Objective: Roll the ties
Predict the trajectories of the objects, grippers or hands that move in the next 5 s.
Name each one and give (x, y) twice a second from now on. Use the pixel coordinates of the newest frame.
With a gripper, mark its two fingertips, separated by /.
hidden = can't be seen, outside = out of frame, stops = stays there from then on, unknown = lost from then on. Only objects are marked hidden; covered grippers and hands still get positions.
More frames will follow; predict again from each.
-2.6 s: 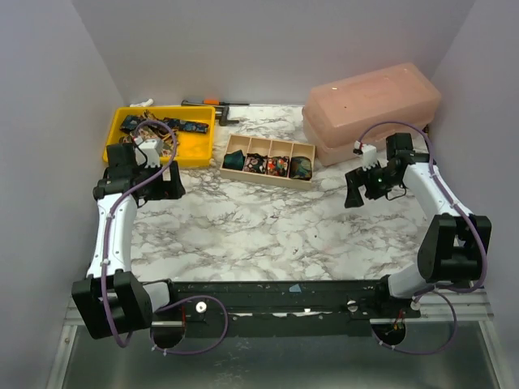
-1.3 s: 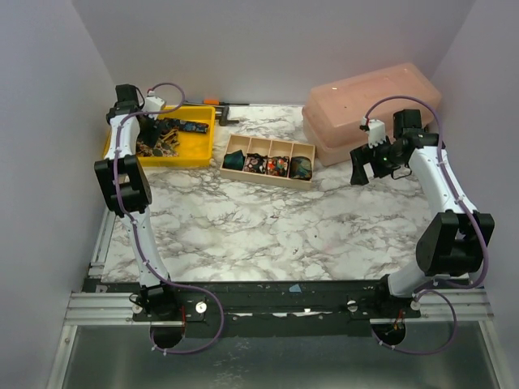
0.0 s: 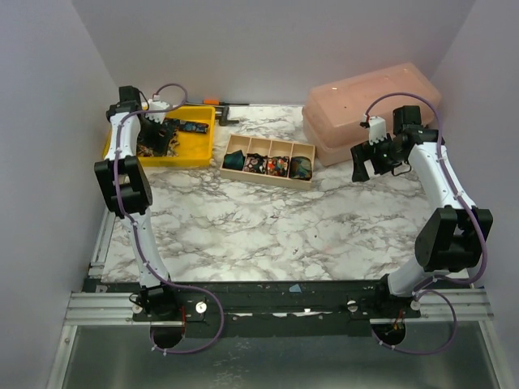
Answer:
orange and green floral tie: (151, 143) (152, 146) (152, 146) (153, 147) (153, 147) (154, 147) (156, 144) (165, 139) (182, 147) (195, 165) (195, 164)
yellow patterned tie: (166, 145) (166, 150) (167, 151) (167, 151) (167, 150) (167, 150) (171, 149) (185, 149) (196, 141) (204, 143) (203, 144)
robot's left gripper: (145, 144)/(166, 153) (154, 152)/(155, 153) (147, 145)/(168, 155) (152, 151)/(174, 156) (136, 133)/(159, 144) (148, 139)/(149, 141) (154, 141)/(155, 142) (151, 119)/(152, 120) (186, 138)/(186, 139) (181, 153)/(196, 162) (187, 160)/(188, 161)

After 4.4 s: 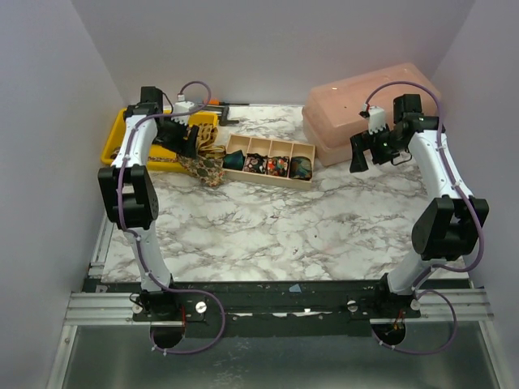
orange and green floral tie: (195, 165) (199, 169) (178, 143) (269, 148) (254, 174) (280, 224) (280, 239) (280, 239) (280, 239) (282, 236) (293, 231)
robot's left gripper: (181, 149)/(197, 156) (183, 154)/(195, 162) (170, 128)/(171, 128) (251, 133)/(251, 134) (229, 136)/(229, 137) (303, 159)/(306, 184) (233, 188)/(241, 213) (192, 199)/(208, 213) (180, 206)/(199, 217) (179, 207)/(196, 221) (178, 216)/(192, 235)
robot's right gripper: (351, 170)/(373, 161) (352, 173)/(374, 164) (351, 172)/(372, 163) (348, 165)/(368, 157) (347, 164)/(368, 156) (355, 167)/(377, 162) (350, 200)/(368, 191) (303, 252)/(304, 227) (293, 268)/(288, 246) (295, 240)/(295, 239) (374, 199)/(388, 190)

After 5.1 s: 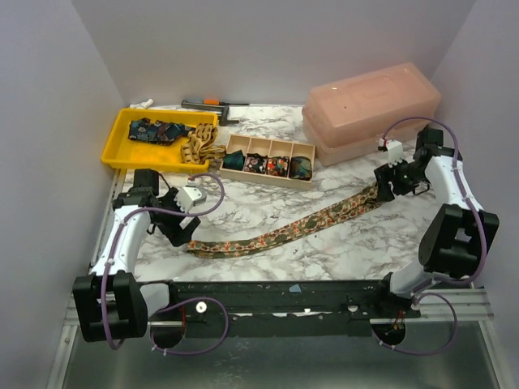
orange and green floral tie: (296, 229) (297, 229) (305, 228) (314, 233) (315, 231) (311, 220) (306, 202) (306, 214) (307, 216) (315, 217) (319, 216)
robot's left gripper: (178, 218)/(192, 239) (183, 226)/(194, 249) (189, 224)/(195, 238) (201, 211)/(208, 231) (203, 223)/(206, 232) (207, 199)/(207, 199) (198, 214)/(198, 214) (188, 211)/(196, 222) (201, 210)/(206, 221) (194, 211)/(202, 224) (192, 163)/(213, 182)
robot's right gripper: (377, 200)/(392, 192) (366, 199)/(377, 195) (386, 210)/(390, 208) (395, 222)/(399, 220) (394, 226)/(398, 225) (397, 213)/(399, 213) (395, 217)/(397, 217) (389, 203)/(400, 200) (389, 205)/(394, 205) (404, 211)/(407, 210) (406, 180)/(424, 176)

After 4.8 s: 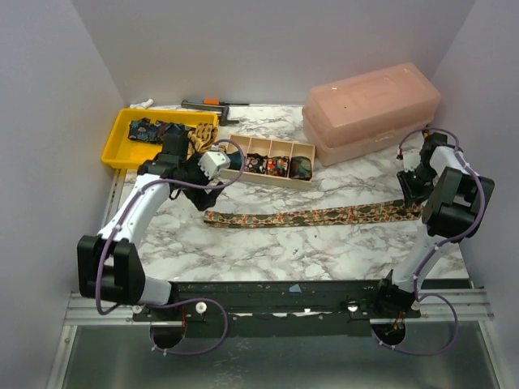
orange and green floral tie: (319, 216) (319, 216) (319, 216) (319, 216) (319, 216) (319, 216) (318, 216) (318, 216) (319, 216) (327, 216) (334, 215)
robot's left gripper: (201, 183)/(215, 204) (192, 169)/(217, 180) (192, 211)/(211, 206) (169, 192)/(189, 188) (163, 199)/(183, 192) (166, 203)/(184, 192) (184, 212)/(196, 205) (200, 210)/(209, 206) (203, 219)/(211, 216) (226, 212)/(226, 212) (269, 214)/(269, 214)
robot's right gripper: (408, 207)/(417, 204) (394, 134)/(419, 130) (318, 190)/(331, 186) (256, 214)/(264, 192) (232, 231)/(235, 211) (227, 226)/(228, 217) (234, 226)/(240, 206) (261, 211)/(271, 197) (273, 208)/(283, 198) (287, 207)/(297, 201) (294, 208)/(301, 205)

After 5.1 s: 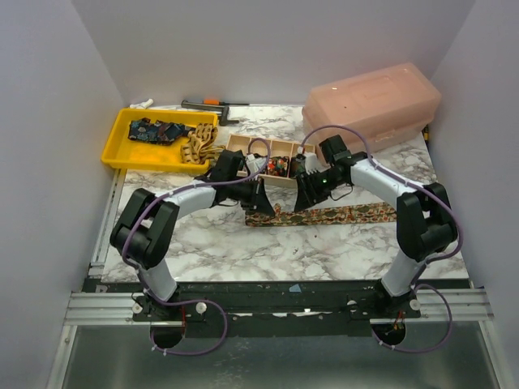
orange and green floral tie: (335, 215) (335, 215) (337, 215) (368, 216) (375, 217) stops
robot's left gripper: (275, 213)/(275, 213) (275, 218)/(279, 218) (274, 217)/(282, 217) (267, 202)/(276, 208) (253, 212)/(266, 218) (274, 211)/(284, 222) (296, 214)/(301, 230) (310, 216)/(312, 223) (309, 229)/(310, 231) (290, 212)/(295, 219) (284, 222)/(291, 227)
robot's right gripper: (296, 210)/(303, 207) (342, 203)/(350, 201) (370, 220)/(377, 218) (404, 221)/(411, 219) (409, 200)/(419, 198) (345, 202)/(351, 204) (326, 217)/(331, 219) (327, 222)/(330, 223) (328, 222)/(330, 223) (328, 223)/(330, 223) (325, 217)/(334, 217)

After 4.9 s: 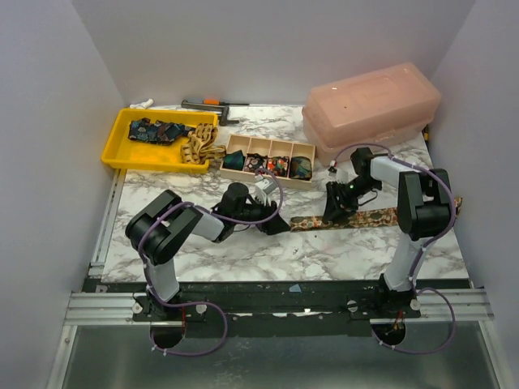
robot's left gripper: (285, 221)/(291, 227) (287, 223)/(293, 226) (291, 222)/(296, 224) (308, 221)/(310, 222) (297, 222)/(302, 224) (291, 222)/(299, 224) (297, 224)/(300, 225) (313, 215)/(316, 216) (315, 218)/(322, 220) stops
robot's right gripper: (324, 220)/(332, 222) (319, 210)/(321, 211) (311, 225)/(312, 225) (311, 225)/(312, 225) (320, 214)/(324, 214) (327, 224)/(334, 224) (328, 224)/(330, 224) (327, 224)/(328, 224) (325, 224)/(327, 224) (322, 217)/(326, 218) (319, 221)/(324, 223)

